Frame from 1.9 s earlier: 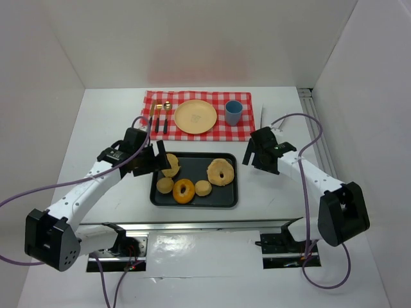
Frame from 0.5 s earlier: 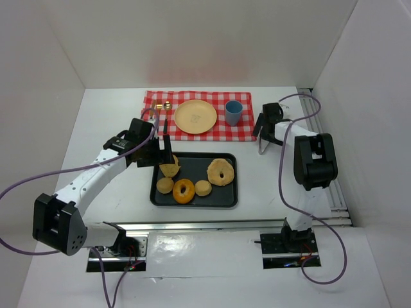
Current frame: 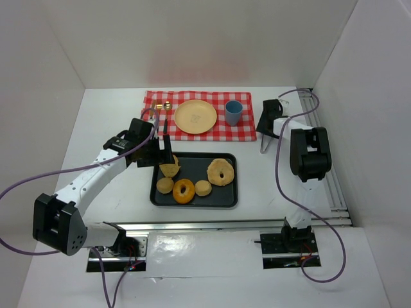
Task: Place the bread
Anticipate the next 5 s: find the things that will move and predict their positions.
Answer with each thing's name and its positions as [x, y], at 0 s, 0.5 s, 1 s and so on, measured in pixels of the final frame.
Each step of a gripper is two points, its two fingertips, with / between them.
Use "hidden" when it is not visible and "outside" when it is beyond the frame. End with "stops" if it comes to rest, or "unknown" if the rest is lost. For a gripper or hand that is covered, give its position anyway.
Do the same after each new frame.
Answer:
metal tongs: [269, 130] [269, 134] [262, 150] [248, 175] [247, 175] [245, 172] [242, 175] [241, 173] [231, 145] [216, 126] [207, 122]
large pale bagel: [220, 172] [220, 172] [220, 172] [220, 172] [220, 172] [220, 172] [220, 171] [217, 166] [207, 133] [198, 114] [192, 112]
robot's left gripper: [154, 164]/[174, 161] [152, 156]/[173, 154] [148, 151]/[169, 149] [146, 151]/[167, 148] [145, 151]/[166, 148] [144, 151]/[166, 148] [144, 152]/[166, 149] [145, 152]/[167, 149] [144, 152]/[166, 148] [142, 154]/[163, 148] [141, 156]/[162, 151]
robot's right gripper: [263, 131]/[275, 135] [272, 128]/[275, 129] [255, 160]/[260, 161] [244, 179]/[253, 179] [242, 180]/[252, 179] [241, 176]/[252, 174] [238, 180]/[249, 177] [243, 178]/[243, 178] [234, 150]/[235, 150] [213, 127]/[215, 127] [205, 126]/[207, 126]

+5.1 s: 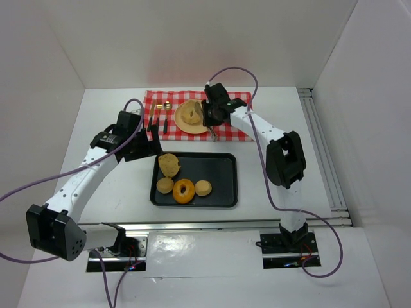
metal tongs: [205, 121] [204, 118] [207, 131] [214, 173] [219, 194] [221, 196] [223, 165] [217, 126] [215, 124] [211, 124] [218, 120]
small round bun: [203, 188] [203, 188] [203, 188] [203, 188] [203, 188] [205, 186] [207, 148] [210, 114] [209, 114] [207, 122] [207, 124]
robot's right gripper: [204, 124]/[208, 124] [200, 121]/[210, 121] [203, 122]/[213, 121] [211, 177]/[221, 173] [217, 198]/[229, 193] [219, 201]/[230, 197] [220, 174]/[228, 171] [215, 130]/[223, 129] [212, 128]/[221, 127] [207, 128]/[219, 127] [207, 120]/[221, 119]

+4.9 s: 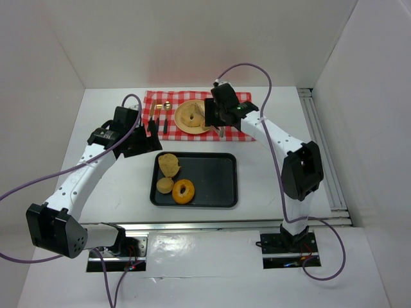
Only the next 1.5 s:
metal tongs: [209, 119] [258, 123] [265, 134] [265, 143]
robot's right gripper: [207, 122]/[220, 121] [253, 119]/[268, 122] [264, 137]/[279, 142] [266, 119]/[285, 127]

